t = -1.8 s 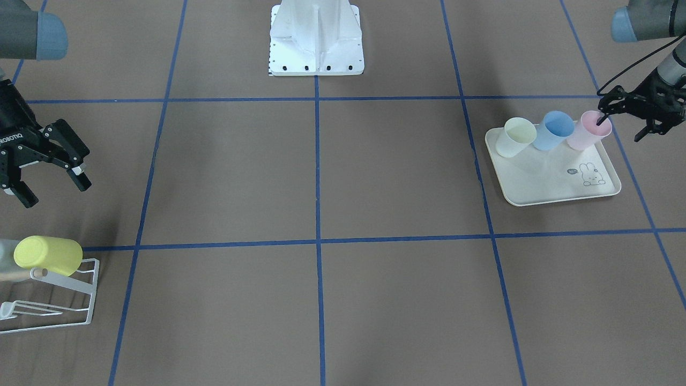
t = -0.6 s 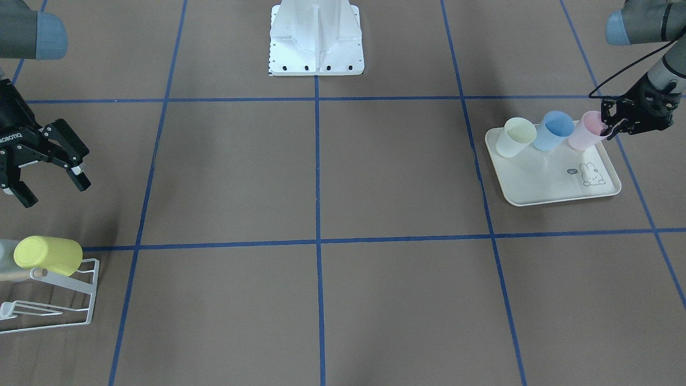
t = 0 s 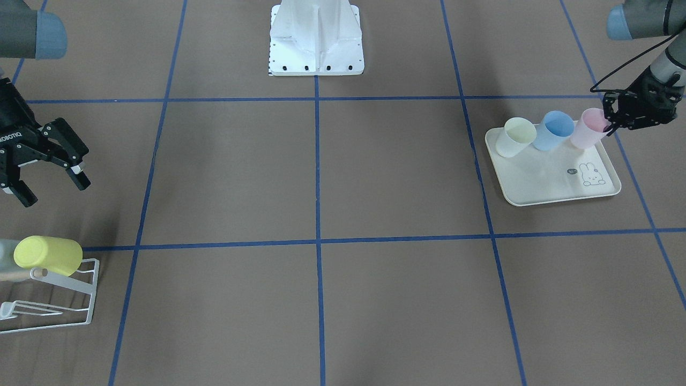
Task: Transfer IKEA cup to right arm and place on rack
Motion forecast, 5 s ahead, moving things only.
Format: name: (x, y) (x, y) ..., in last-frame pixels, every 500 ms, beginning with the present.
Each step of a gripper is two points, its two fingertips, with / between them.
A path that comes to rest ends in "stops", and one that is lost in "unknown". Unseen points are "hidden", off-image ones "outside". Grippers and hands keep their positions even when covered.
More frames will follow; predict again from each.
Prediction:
pink cup: (590, 128) (625, 139) (583, 155) (529, 172) (467, 182) (396, 173) (369, 150) (341, 130) (319, 118) (311, 118) (302, 118)
robot's left gripper: (607, 134)/(606, 133) (643, 138)/(642, 138) (669, 165)/(667, 165) (608, 179)/(607, 179) (458, 173)/(458, 173) (399, 173)/(400, 173) (371, 157)/(372, 157) (335, 125)/(335, 125) (325, 120)/(325, 120) (312, 116)/(313, 115) (309, 122)/(310, 122)
robot's right gripper: (86, 189)/(36, 204) (87, 187)/(37, 203) (90, 186)/(42, 201) (101, 186)/(61, 200) (146, 189)/(116, 202) (215, 175)/(193, 192) (236, 162)/(227, 185) (266, 147)/(258, 174) (277, 132)/(275, 161) (281, 128)/(282, 157) (280, 125)/(282, 154)

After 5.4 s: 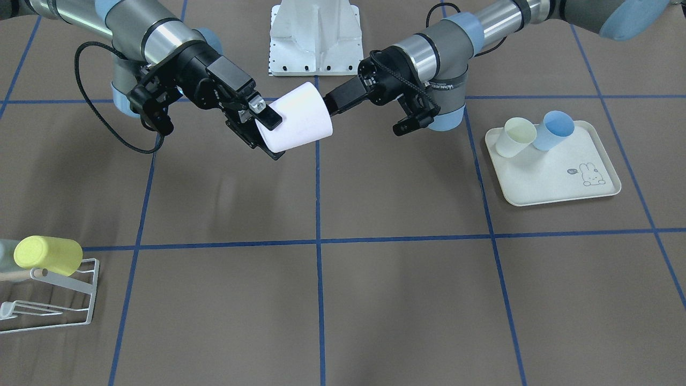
pink cup: (295, 118) (282, 122) (278, 123) (272, 126) (235, 167) (204, 204) hidden hidden hidden hidden hidden
robot's left gripper: (299, 121)/(299, 121) (286, 125)/(287, 125) (285, 126)/(286, 125) (288, 129)/(292, 122) (297, 130)/(306, 112) (331, 148)/(331, 121) (385, 155)/(372, 126) (437, 143)/(419, 114) (445, 141)/(427, 113) stops
robot's right gripper: (279, 127)/(282, 156) (279, 126)/(282, 155) (281, 130)/(283, 156) (280, 136)/(282, 157) (241, 170)/(243, 190) (158, 258)/(140, 266) outside outside outside outside outside

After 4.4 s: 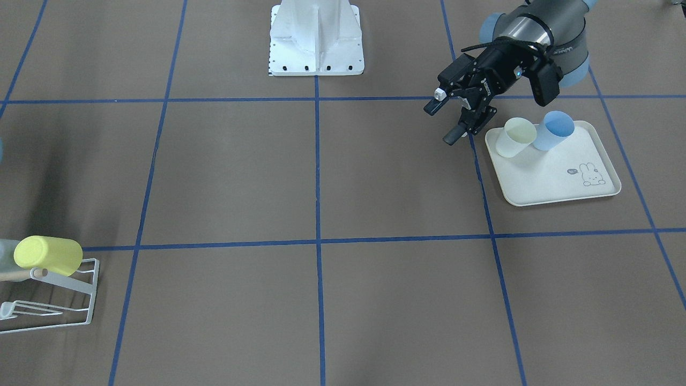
robot's left gripper: (445, 142)/(427, 114) (446, 143)/(428, 116) (446, 144)/(428, 116) (446, 144)/(428, 116) (447, 141)/(429, 113) (506, 140)/(483, 113) (588, 127)/(558, 106) (617, 121)/(582, 106) (590, 121)/(556, 108) (584, 120)/(551, 107) (595, 128)/(561, 114)
robot's right gripper: outside outside outside outside outside outside outside outside (38, 180)/(9, 196) (43, 179)/(14, 195) (44, 182)/(15, 197)

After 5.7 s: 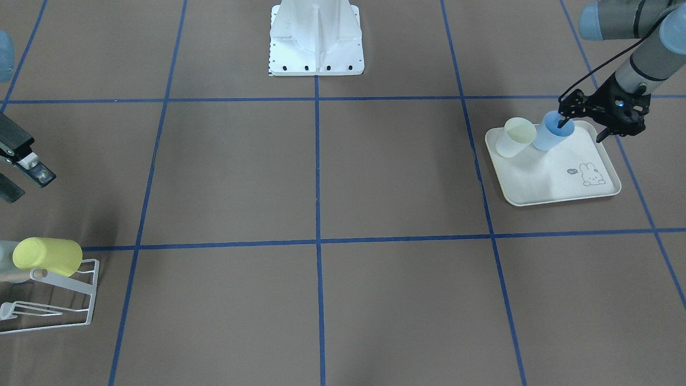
blue cup: (554, 130) (554, 130) (553, 130) (561, 133) (569, 135) (617, 154) (603, 173) (541, 188) (479, 204) (424, 195) (382, 182)
robot's left gripper: (596, 140)/(560, 127) (595, 141)/(560, 128) (584, 141)/(561, 132) (576, 140)/(560, 133) (574, 136)/(574, 136) (644, 149)/(644, 149) (662, 175)/(661, 175) (593, 197)/(592, 197) (493, 198)/(493, 198) (431, 189)/(431, 189) (371, 165)/(371, 165)
robot's right gripper: (51, 183)/(22, 198) (52, 183)/(23, 198) (52, 183)/(23, 198) (52, 183)/(23, 198) (53, 183)/(23, 198) (58, 180)/(28, 195) (80, 178)/(49, 194) (117, 181)/(86, 197) (209, 171)/(190, 189) (236, 154)/(227, 174) (253, 139)/(252, 163)

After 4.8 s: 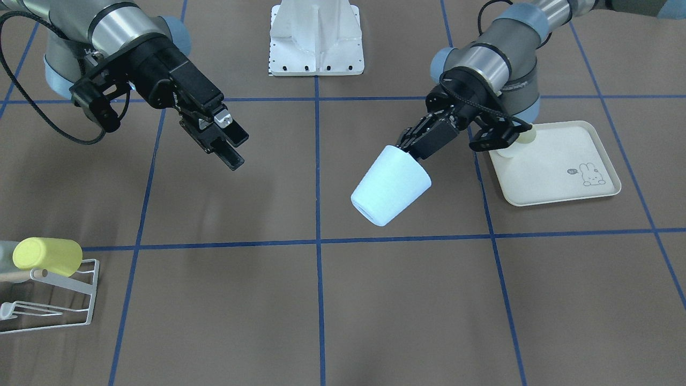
blue cup: (391, 186) (366, 176) (341, 167) (317, 159) (301, 151) (285, 144) (278, 139) (276, 135) (274, 131) (252, 148) (209, 187)
robot's left gripper: (389, 177)/(389, 177) (348, 143)/(349, 143) (324, 148)/(325, 148) (313, 154)/(314, 154) (293, 147)/(293, 146) (283, 139)/(284, 139) (275, 132)/(276, 132) (272, 129)/(273, 129) (272, 130)/(278, 126) (275, 129)/(289, 119) (277, 131)/(286, 112)
robot's right gripper: (245, 143)/(241, 166) (265, 136)/(267, 161) (269, 136)/(271, 161) (268, 137)/(271, 162) (268, 139)/(270, 164) (268, 141)/(270, 165) (268, 141)/(270, 165) (270, 143)/(271, 166) (272, 149)/(273, 167) (257, 154)/(259, 173) (202, 201)/(201, 219)

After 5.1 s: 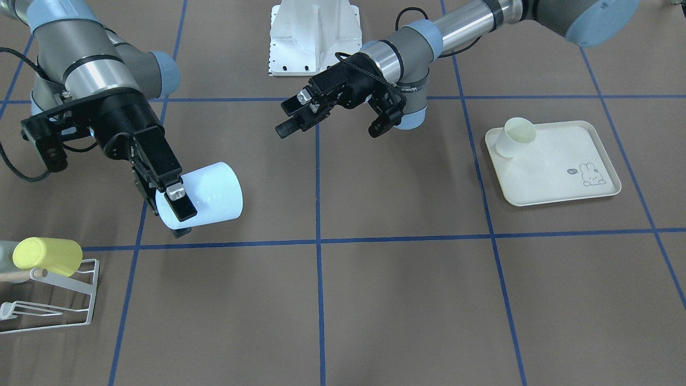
robot's left gripper: (278, 133)/(284, 111) (304, 156)/(291, 130) (379, 153)/(351, 130) (462, 141)/(430, 119) (476, 140)/(444, 119) stops
robot's right gripper: (192, 217)/(187, 232) (132, 270)/(105, 275) (19, 288)/outside outside outside outside outside outside outside outside outside

